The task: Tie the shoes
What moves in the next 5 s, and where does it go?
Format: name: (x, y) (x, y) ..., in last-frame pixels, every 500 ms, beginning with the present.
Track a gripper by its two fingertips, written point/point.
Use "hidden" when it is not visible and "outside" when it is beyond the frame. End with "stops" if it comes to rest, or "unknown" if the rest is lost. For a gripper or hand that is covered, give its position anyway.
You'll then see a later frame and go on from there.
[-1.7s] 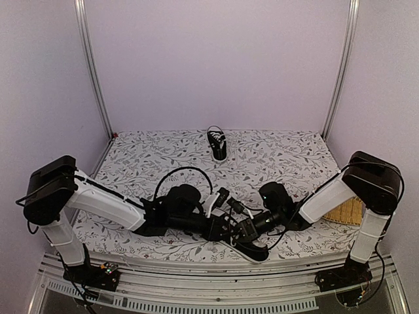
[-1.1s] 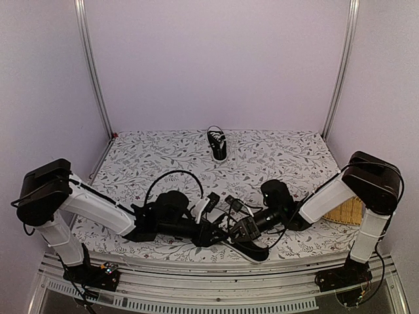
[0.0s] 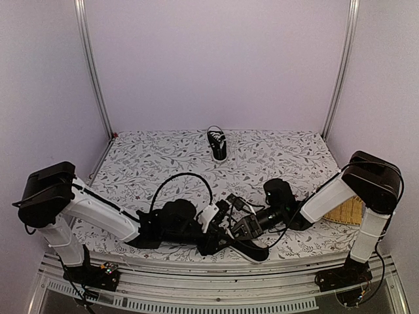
robot's left gripper: (227, 235)/(233, 242) (227, 245)/(230, 248) (230, 245)/(230, 245) (231, 253)/(231, 253) (235, 247)/(235, 247) (220, 241)/(221, 241) (207, 242)/(207, 242) (219, 234)/(219, 234) (229, 230)/(229, 230) (232, 228)/(233, 228) (223, 224)/(233, 224)
robot's right gripper: (226, 239)/(226, 239) (227, 238)/(227, 238) (231, 229)/(233, 229) (245, 219)/(252, 215) (253, 218)/(262, 210) (255, 222)/(267, 214) (262, 213)/(277, 211) (259, 206)/(267, 201) (235, 242)/(239, 236) (218, 246)/(223, 241) (226, 235)/(226, 235)

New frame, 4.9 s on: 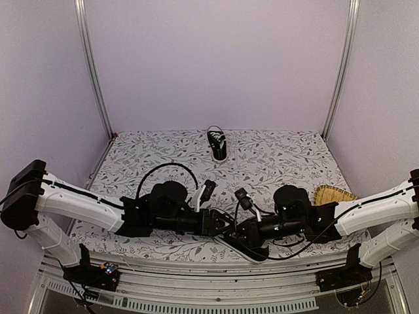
robot's left gripper: (224, 224)/(233, 224) (201, 230)/(213, 229) (204, 232)/(215, 231) (212, 225)/(212, 225) (202, 207)/(202, 206) (176, 210)/(176, 210) (172, 209)/(172, 209) (208, 176)/(208, 176) (226, 182)/(226, 182) (226, 180)/(227, 180) (224, 199)/(225, 199)
robot's right gripper: (225, 236)/(225, 236) (236, 226)/(236, 226) (237, 226)/(237, 226) (238, 227)/(238, 227) (250, 195)/(251, 195) (287, 179)/(288, 179) (283, 188)/(283, 188) (205, 247)/(207, 241) (224, 199)/(235, 190) (229, 196)/(237, 189) (230, 196)/(233, 189)

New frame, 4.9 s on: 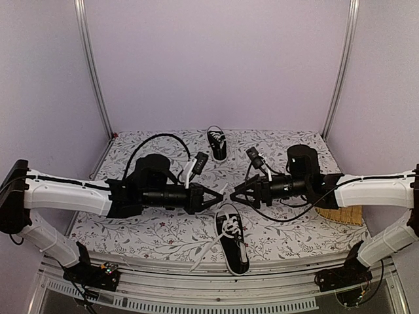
robot's left gripper: (222, 198)/(222, 198) (227, 200)/(227, 200) (227, 201)/(228, 201) (211, 218)/(223, 224) (214, 237)/(221, 243) (213, 241)/(213, 242) (201, 240)/(201, 241) (206, 233)/(206, 233) (227, 196)/(227, 197) (230, 198)/(230, 198) (231, 198)/(231, 198)
robot's right gripper: (231, 197)/(235, 191) (226, 194)/(227, 189) (223, 193)/(223, 193) (238, 182)/(238, 182) (244, 183)/(245, 182) (261, 176)/(262, 176) (296, 170)/(297, 170) (283, 176)/(283, 176) (207, 258)/(208, 245) (234, 196)/(245, 190) (229, 207)/(235, 203)

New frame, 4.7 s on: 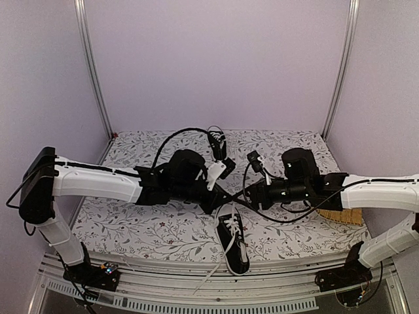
robot's left gripper: (231, 198)/(231, 199) (232, 198)/(232, 198) (225, 227)/(235, 236) (230, 240)/(237, 245) (231, 244)/(231, 244) (219, 247)/(219, 247) (211, 246)/(211, 246) (200, 242)/(200, 242) (204, 239)/(205, 239) (223, 236)/(224, 237) (215, 232)/(226, 240)
robot's right gripper: (233, 199)/(242, 194) (231, 205)/(232, 204) (236, 205)/(237, 205) (238, 204)/(238, 204) (242, 200)/(242, 200) (254, 205)/(254, 205) (273, 216)/(273, 216) (274, 222)/(274, 222) (270, 221)/(270, 221) (261, 213)/(261, 213) (260, 213)/(260, 213)

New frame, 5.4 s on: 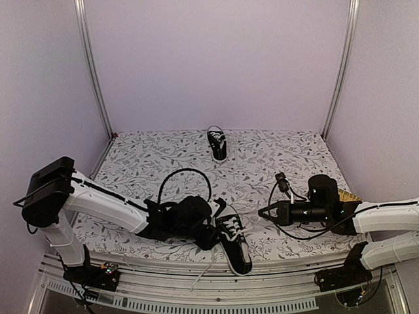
robot's left gripper: (213, 231)/(222, 237) (218, 235)/(218, 235) (219, 233)/(219, 233) (221, 236)/(221, 236) (222, 235)/(222, 235) (222, 235)/(222, 235) (222, 236)/(222, 236) (222, 235)/(222, 235) (222, 234)/(222, 234) (212, 227)/(225, 235) (199, 225)/(209, 230)
robot's right gripper: (260, 212)/(260, 212) (259, 212)/(259, 212) (246, 197)/(246, 197) (203, 217)/(207, 215) (231, 203)/(237, 199) (232, 233)/(237, 221) (217, 244)/(225, 230) (210, 246)/(222, 232) (223, 234)/(226, 232) (230, 233)/(230, 233) (231, 233)/(231, 233)

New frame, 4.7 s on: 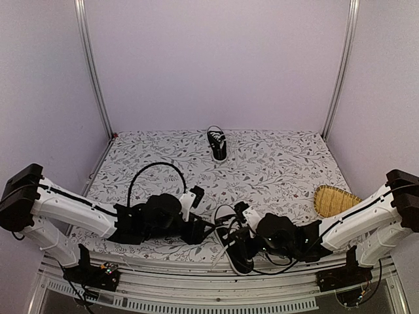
robot's left gripper: (201, 219)/(214, 227) (199, 229)/(208, 234) (214, 228)/(214, 229) (215, 217)/(215, 217) (212, 212)/(213, 212) (210, 229)/(210, 229) (223, 239)/(226, 240) (249, 244)/(257, 247) (211, 227)/(224, 232) (206, 206)/(219, 207) (216, 207)/(227, 208)
robot's right gripper: (231, 234)/(231, 234) (230, 232)/(230, 232) (231, 228)/(232, 228) (225, 220)/(226, 220) (224, 214)/(224, 214) (222, 215)/(222, 215) stops

